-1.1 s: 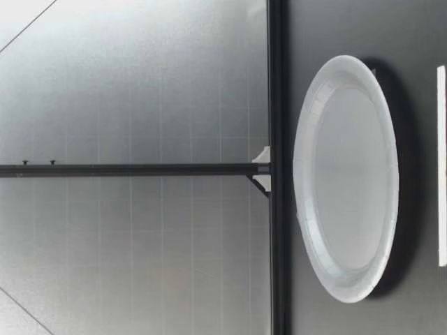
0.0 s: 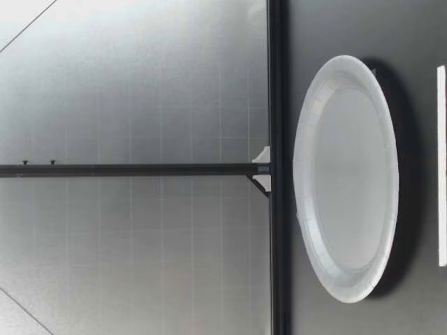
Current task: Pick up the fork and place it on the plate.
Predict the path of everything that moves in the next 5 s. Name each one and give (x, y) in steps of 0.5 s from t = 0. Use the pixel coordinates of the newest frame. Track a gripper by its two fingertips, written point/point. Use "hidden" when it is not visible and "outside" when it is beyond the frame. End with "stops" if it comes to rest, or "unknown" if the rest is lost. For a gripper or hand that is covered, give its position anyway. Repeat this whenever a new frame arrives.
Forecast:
silver metal fork: hidden hidden hidden hidden hidden hidden hidden hidden (350, 170) (298, 164) (144, 105)
left gripper: outside (334, 324)/(342, 334) (409, 274)/(430, 334) (446, 246)/(446, 334) (446, 249)/(446, 334) (446, 254)/(446, 327) (439, 253)/(440, 286) (398, 224)/(405, 249) (357, 196)/(370, 213) (297, 178)/(302, 188) (134, 106)/(120, 107)

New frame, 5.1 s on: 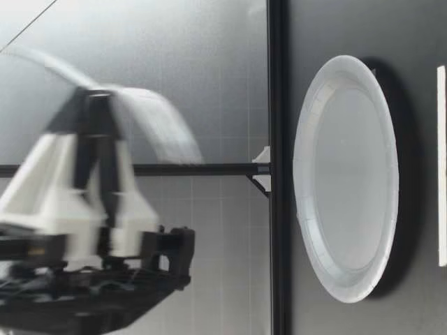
silver metal fork: (113, 94) (61, 79) (55, 73) (60, 68) (60, 63) (17, 76) (183, 6) (295, 0) (344, 0) (358, 6) (368, 15)
left gripper: (102, 92)/(84, 91) (75, 87)/(45, 88) (76, 85)/(40, 87) (88, 85)/(29, 83) (99, 86)/(11, 78) (175, 194)/(141, 191) (189, 221)/(158, 225) (192, 235)/(163, 243) (193, 247)/(164, 258) (205, 255)/(178, 267) (197, 265)/(171, 280)
right gripper: outside (35, 67)/(112, 75) (33, 79)/(101, 84) (51, 85)/(99, 86) (75, 87)/(102, 84) (91, 55)/(106, 48) outside outside outside outside outside

